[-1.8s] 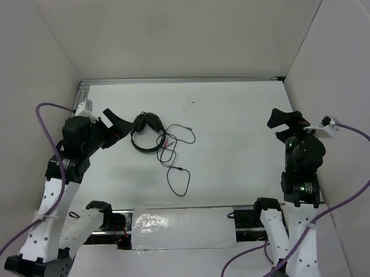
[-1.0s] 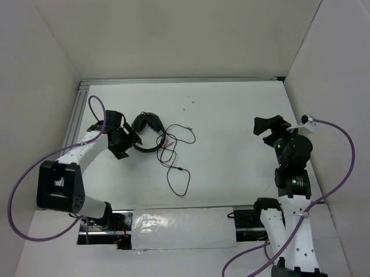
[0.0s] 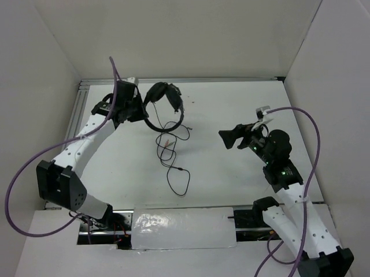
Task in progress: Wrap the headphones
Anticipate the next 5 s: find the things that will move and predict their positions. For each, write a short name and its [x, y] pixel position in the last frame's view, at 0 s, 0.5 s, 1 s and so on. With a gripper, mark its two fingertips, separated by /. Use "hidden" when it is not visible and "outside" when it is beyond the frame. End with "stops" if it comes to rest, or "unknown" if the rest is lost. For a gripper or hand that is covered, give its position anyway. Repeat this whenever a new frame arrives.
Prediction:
black headphones: [164, 104] [181, 117] [190, 127] [190, 129] [191, 130] [191, 131] [190, 122] [184, 99] [179, 78] [179, 81] [180, 83]
thin black headphone cable: [172, 151] [173, 153] [174, 154] [174, 154] [175, 154] [175, 154] [175, 154] [178, 155] stops
robot's left gripper: [145, 116]/[146, 116] [166, 127]/[167, 127] [170, 129]/[171, 129] [171, 129]/[172, 129] [168, 129]/[179, 130] [170, 142]/[173, 142] [169, 132]/[171, 132] [160, 104]/[162, 104] [153, 76]/[155, 76] [154, 80]/[156, 81] [155, 85]/[157, 85]
robot's right gripper: [220, 131]/[236, 126] [196, 137]/[212, 128] [199, 123]/[210, 121] [204, 121]/[211, 121] [207, 121]/[215, 122] [209, 122]/[217, 124] [193, 120]/[215, 121] [218, 126]/[238, 120] [192, 142]/[208, 131] [190, 132]/[206, 119] [197, 135]/[212, 120]

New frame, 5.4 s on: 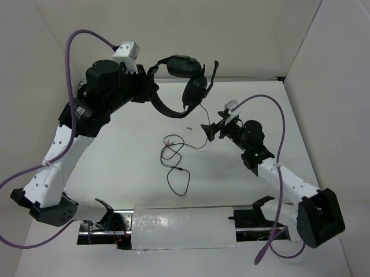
black headphones: [182, 84] [184, 83] [184, 92] [185, 120] [195, 161] [199, 170] [204, 169] [212, 151] [205, 110] [182, 86] [176, 105]
thin black headphone cable: [180, 155] [180, 156] [181, 157] [181, 160] [187, 164] [192, 164] [193, 163] [191, 162] [193, 158] [193, 154] [188, 153]
robot's left gripper: [156, 85]/[158, 85] [158, 83]/[160, 83] [159, 82]/[161, 82] [162, 120]/[163, 120] [175, 145]/[177, 147] [184, 153]/[186, 155] [188, 150]/[189, 151] [195, 129]/[196, 130] [192, 98]/[194, 99] [153, 78]/[155, 78] [149, 109]/[151, 109]
robot's right gripper: [201, 125]/[217, 113] [193, 128]/[194, 127] [193, 145]/[193, 145] [207, 140]/[207, 140] [214, 121]/[214, 121] [208, 120]/[208, 120] [196, 135]/[196, 135] [197, 137]/[199, 133] [199, 151]/[199, 151] [206, 151]/[206, 151] [215, 135]/[215, 135]

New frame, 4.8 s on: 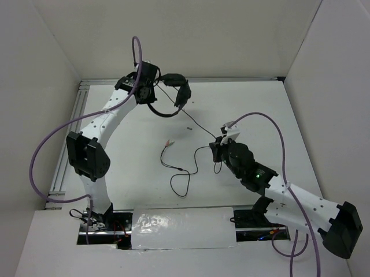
black headphones: [170, 93] [186, 125] [207, 155] [208, 168] [219, 149] [222, 131] [196, 103] [170, 77] [160, 79] [156, 92] [179, 129]
thin black headphone cable: [191, 152] [186, 155] [194, 161] [196, 160] [197, 158] [193, 154] [187, 146] [182, 139] [182, 140] [179, 144] [183, 152]
robot's left gripper: [147, 100]/[149, 100] [165, 124]/[166, 124] [190, 139]/[192, 141] [194, 143]/[195, 145] [205, 127]/[206, 129] [207, 99]/[208, 101] [173, 85]/[175, 87] [145, 81]/[147, 81] [134, 83]/[135, 83] [134, 102]/[136, 101] [159, 133]/[160, 133]
robot's right gripper: [210, 143]/[210, 143] [214, 125]/[214, 125] [211, 113]/[211, 113] [205, 123]/[205, 122] [195, 131]/[195, 129] [178, 143]/[179, 141] [193, 162]/[193, 162] [201, 149]/[201, 149] [207, 146]/[207, 146] [195, 149]/[195, 149] [197, 129]/[197, 129]

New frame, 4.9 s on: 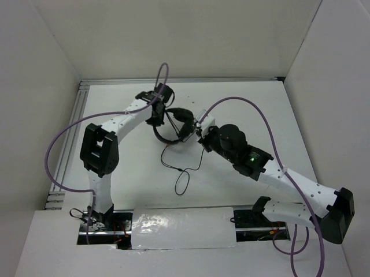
black headphones: [176, 125] [197, 149] [197, 155] [198, 167] [203, 158] [205, 121] [204, 103] [202, 93] [176, 68] [173, 90] [170, 112]
thin black headphone cable: [180, 151] [193, 155] [201, 145] [201, 143] [204, 147] [200, 121] [197, 104] [191, 93] [178, 86] [180, 103] [183, 121]
robot's left gripper: [152, 124]/[154, 125] [176, 138]/[177, 139] [177, 136]/[178, 138] [185, 147]/[186, 148] [188, 133]/[189, 135] [184, 93]/[186, 95] [180, 86]/[182, 87] [176, 75]/[178, 77] [145, 60]/[148, 61] [122, 74]/[124, 74] [148, 111]/[149, 111]
robot's right gripper: [197, 132]/[197, 132] [210, 113]/[210, 113] [219, 96]/[222, 93] [209, 89]/[209, 89] [209, 101]/[219, 95] [201, 130]/[214, 123] [178, 140]/[191, 131] [168, 130]/[172, 128] [191, 154]/[191, 154] [203, 149]/[203, 149] [219, 124]/[219, 124]

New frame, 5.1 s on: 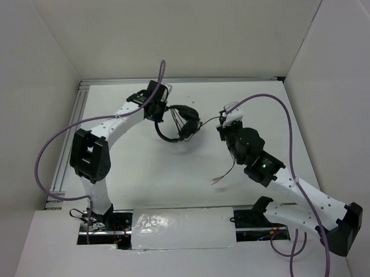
black headphones: [179, 123] [203, 155] [204, 166] [208, 155] [213, 141] [209, 138] [203, 127] [186, 102] [171, 82] [173, 94] [167, 90]
thin black headphone cable: [190, 127] [206, 145] [207, 152] [206, 146] [205, 138] [202, 136] [198, 126] [185, 112] [173, 100] [176, 106] [170, 100]
robot's left gripper: [157, 119]/[158, 119] [189, 147]/[190, 148] [190, 145]/[191, 147] [194, 125]/[196, 127] [197, 115]/[198, 117] [192, 112]/[193, 114] [180, 99]/[182, 100] [166, 90]/[168, 90] [147, 85]/[149, 85] [147, 91]/[149, 91] [143, 92]/[145, 92]
robot's right gripper: [221, 115]/[221, 115] [216, 97]/[216, 97] [204, 118]/[204, 118] [189, 133]/[190, 130] [174, 145]/[176, 140] [172, 141]/[174, 138] [180, 154]/[180, 154] [189, 163]/[189, 163] [190, 158]/[190, 158] [199, 146]/[199, 146] [209, 140]/[209, 140]

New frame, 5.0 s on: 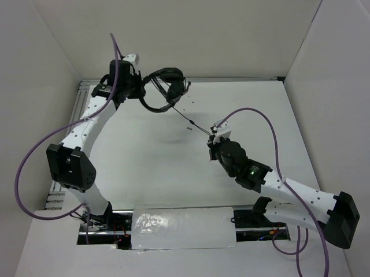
black headphones: [165, 88] [165, 96] [182, 114] [200, 147] [201, 151] [202, 157] [197, 152] [183, 133] [165, 109] [152, 94] [113, 92]
thin black headphone cable: [169, 99] [169, 104] [183, 118] [199, 144] [200, 147] [200, 153] [195, 150] [182, 132] [164, 110] [151, 95] [112, 94]
robot's left gripper: [142, 91]/[144, 91] [139, 90]/[141, 90] [164, 113]/[166, 113] [183, 139]/[184, 140] [185, 139]/[187, 140] [187, 140]/[188, 142] [181, 137]/[183, 138] [166, 124]/[168, 125] [144, 112]/[146, 113] [133, 100]/[135, 100] [98, 104]/[99, 103]
robot's right gripper: [209, 140]/[209, 140] [207, 141]/[207, 141] [206, 123]/[206, 123] [206, 117]/[206, 116] [202, 123]/[204, 120] [201, 128]/[203, 123] [201, 133]/[209, 121] [207, 123]/[219, 115] [215, 116]/[229, 113] [229, 109]/[246, 113] [228, 109]/[244, 113]

